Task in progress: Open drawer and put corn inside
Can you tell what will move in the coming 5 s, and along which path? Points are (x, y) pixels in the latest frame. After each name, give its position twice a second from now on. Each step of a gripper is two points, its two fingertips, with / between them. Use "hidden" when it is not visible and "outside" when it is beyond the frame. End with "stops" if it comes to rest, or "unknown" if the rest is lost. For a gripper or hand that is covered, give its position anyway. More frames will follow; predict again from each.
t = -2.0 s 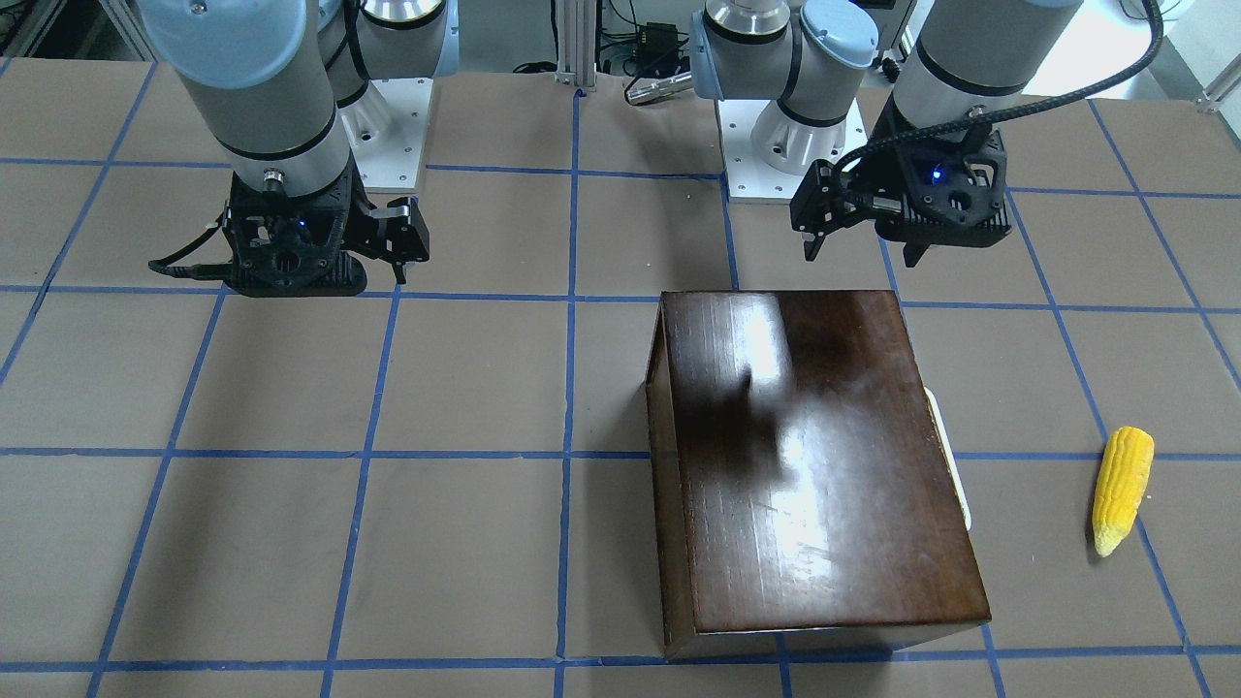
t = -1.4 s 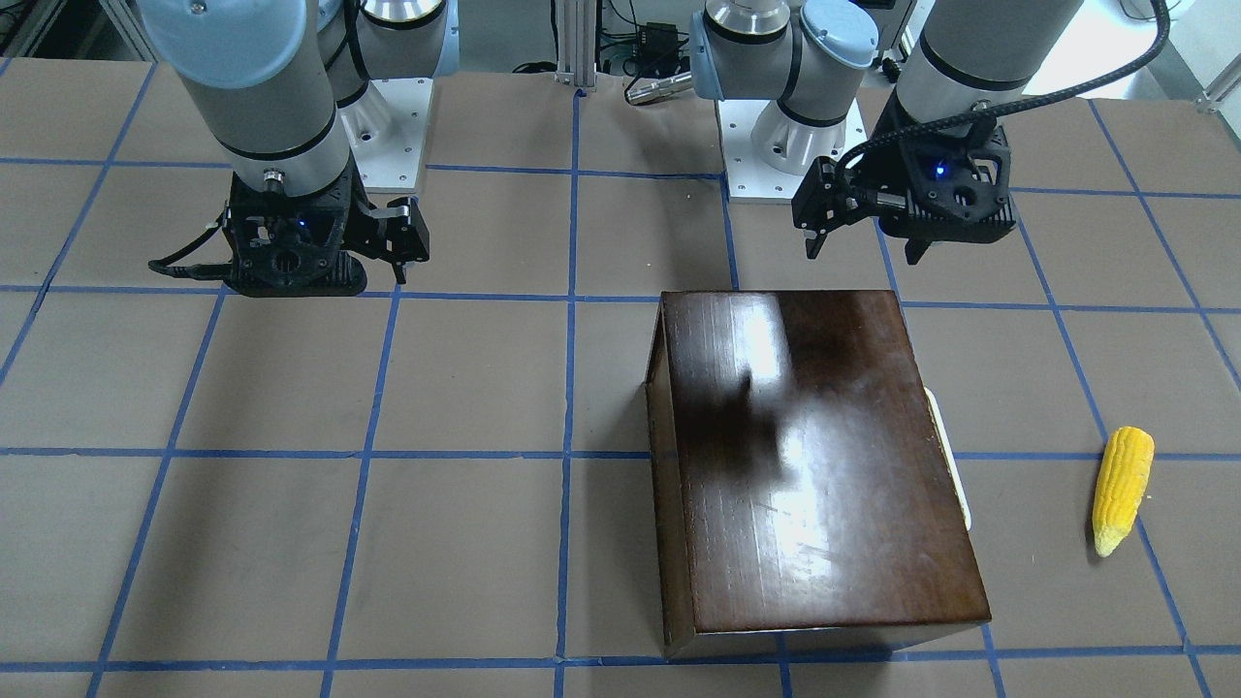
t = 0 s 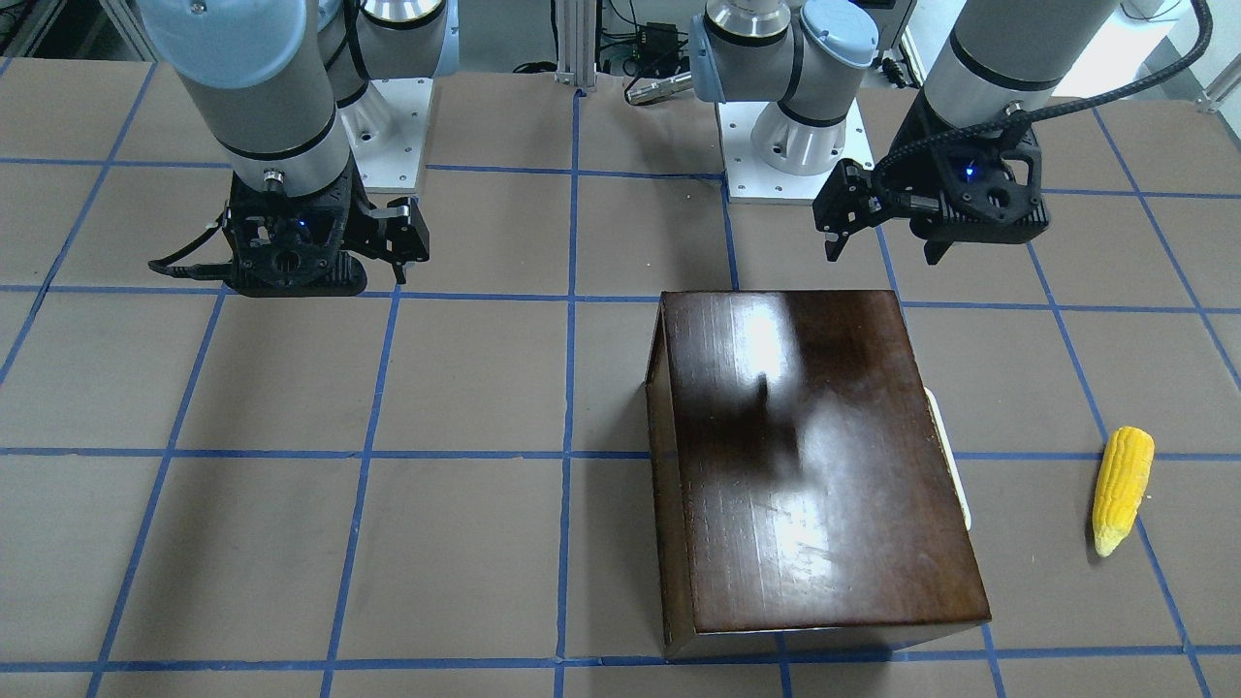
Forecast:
robot's left gripper: (921, 259)/(831, 255) (922, 264)/(832, 262) (951, 274)/(861, 274) (1029, 279)/(939, 287) (1100, 306)/(1019, 311) (1113, 356)/(1041, 349) (1077, 405)/(1013, 393) (1054, 437)/(995, 422) (1024, 455)/(974, 446) (1008, 460)/(961, 455) (993, 465)/(946, 459)

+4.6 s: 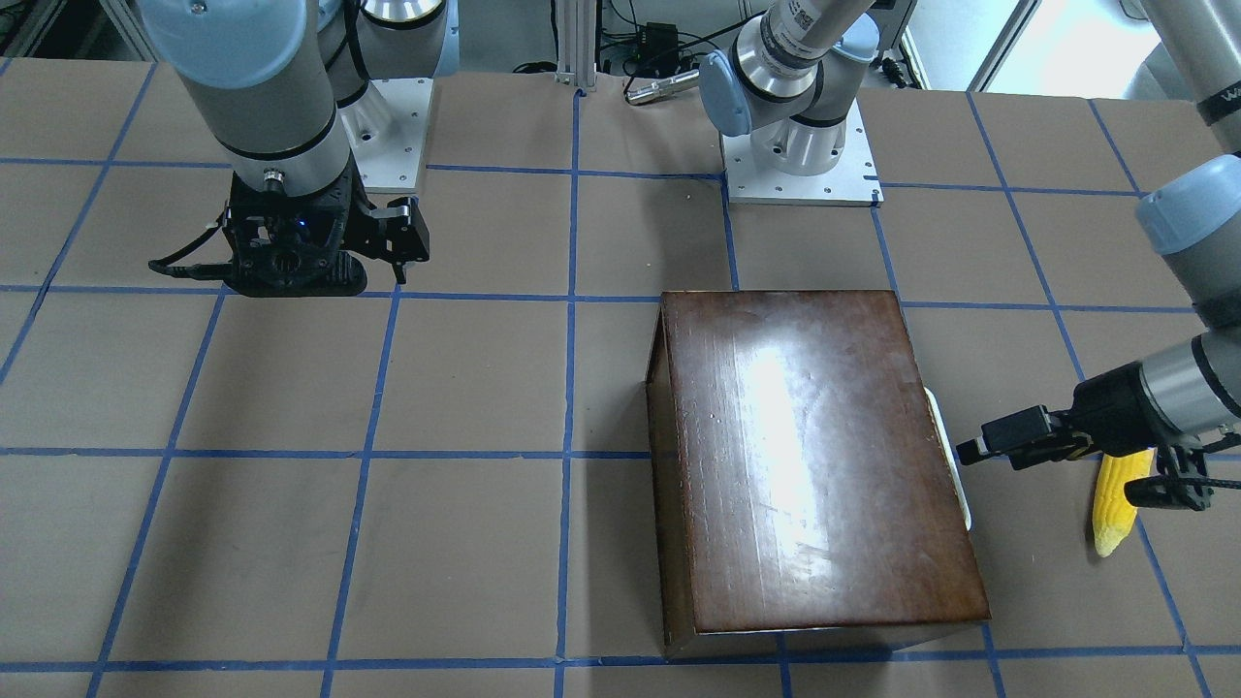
wooden drawer with white handle: (838, 463) (838, 463) (838, 463) (838, 463) (841, 463) (845, 463) (851, 463) (863, 463) (874, 463) (886, 463) (896, 463)
robot's left gripper: (1005, 462)/(957, 456) (989, 465)/(941, 459) (974, 461)/(928, 454) (963, 458)/(918, 451) (960, 459)/(915, 452) (967, 465)/(921, 457) (981, 468)/(933, 460) (995, 469)/(946, 461) (1017, 470)/(966, 463) (1028, 471)/(977, 462) (1041, 470)/(988, 460)

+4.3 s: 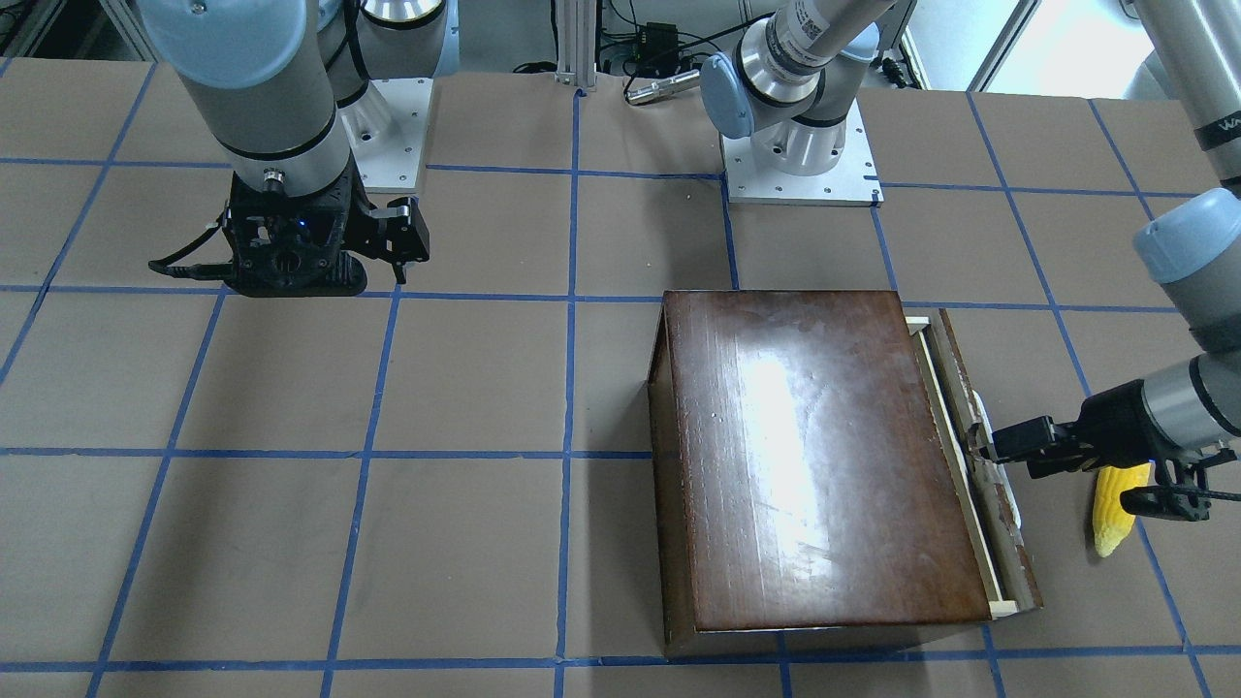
wooden drawer with white handle: (882, 463) (893, 463) (903, 463) (914, 463) (925, 463) (936, 463) stops
robot's left gripper: (1023, 471)/(972, 463) (1038, 469)/(985, 459) (1044, 472)/(990, 462) (1069, 480)/(1013, 470) (1087, 479)/(1030, 469) (1102, 478)/(1043, 468) (1107, 478)/(1048, 467) (1126, 471)/(1065, 460) (1185, 461)/(1116, 442) (1201, 476)/(1130, 442) (1178, 485)/(1113, 443)

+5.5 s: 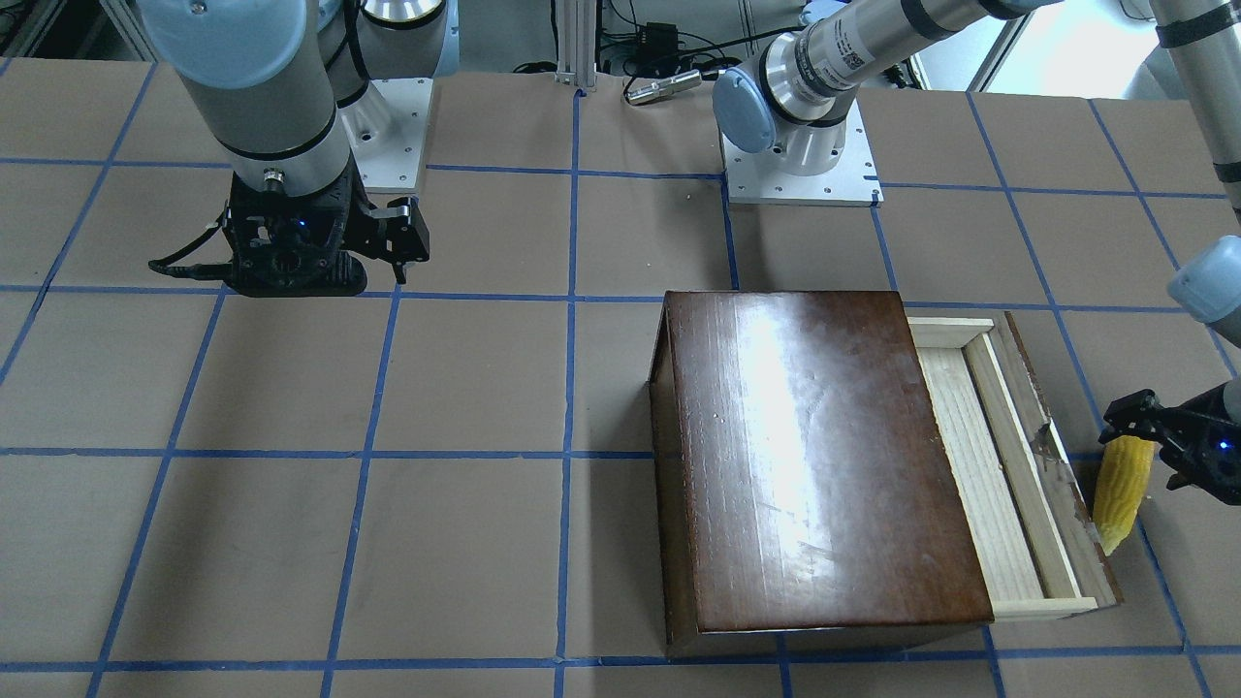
yellow corn cob: (1121, 489) (1124, 490) (1128, 492) (1159, 482) (1198, 468) (1211, 454) (1142, 444) (1068, 456) (1019, 471) (999, 487) (988, 495)
robot's left gripper: (1164, 484)/(1102, 441) (1159, 484)/(1099, 442) (1143, 476)/(1114, 456) (1169, 475)/(1138, 458) (1219, 456)/(1194, 446) (1213, 412)/(1188, 406) (1130, 396)/(1105, 393) (1046, 411)/(1025, 409) (1005, 422)/(986, 419) (990, 440)/(971, 437) (977, 456)/(959, 454)

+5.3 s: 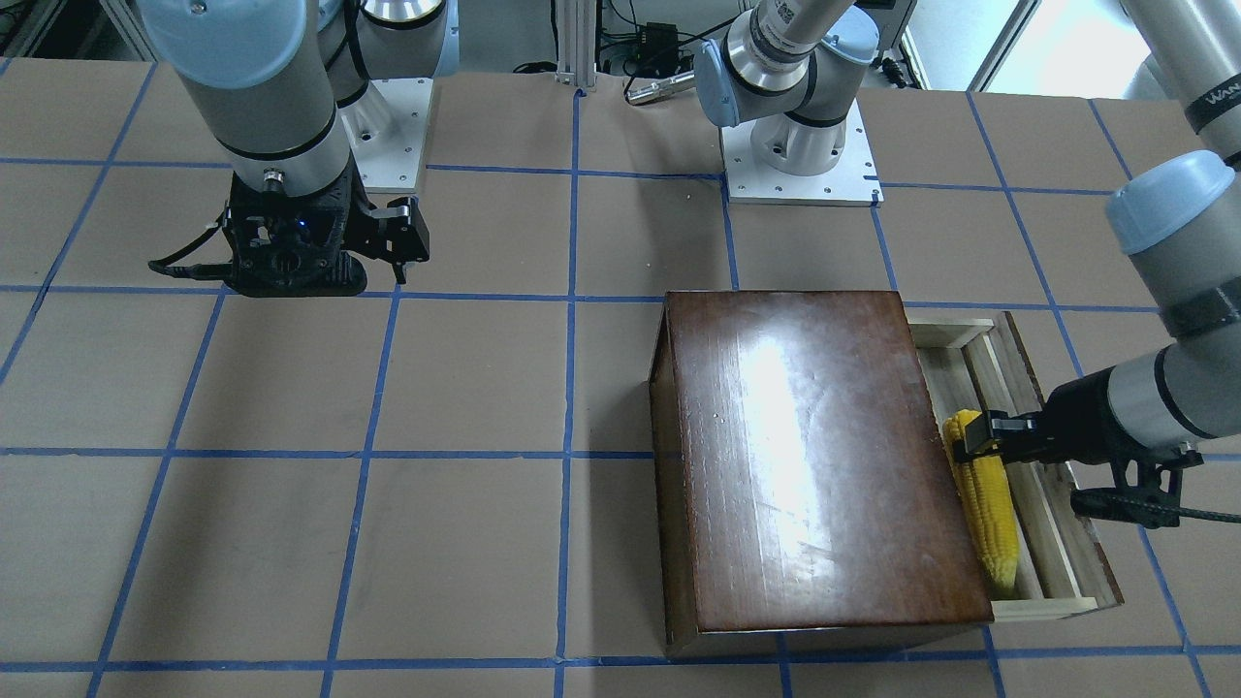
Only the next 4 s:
robot's left gripper: (979, 457)/(956, 454) (1020, 454)/(952, 444) (1060, 437)/(984, 428) (1085, 400)/(998, 395) (997, 366)/(903, 357) (925, 330)/(833, 322) (901, 305)/(811, 298) (881, 287)/(792, 280) (872, 282)/(784, 275)

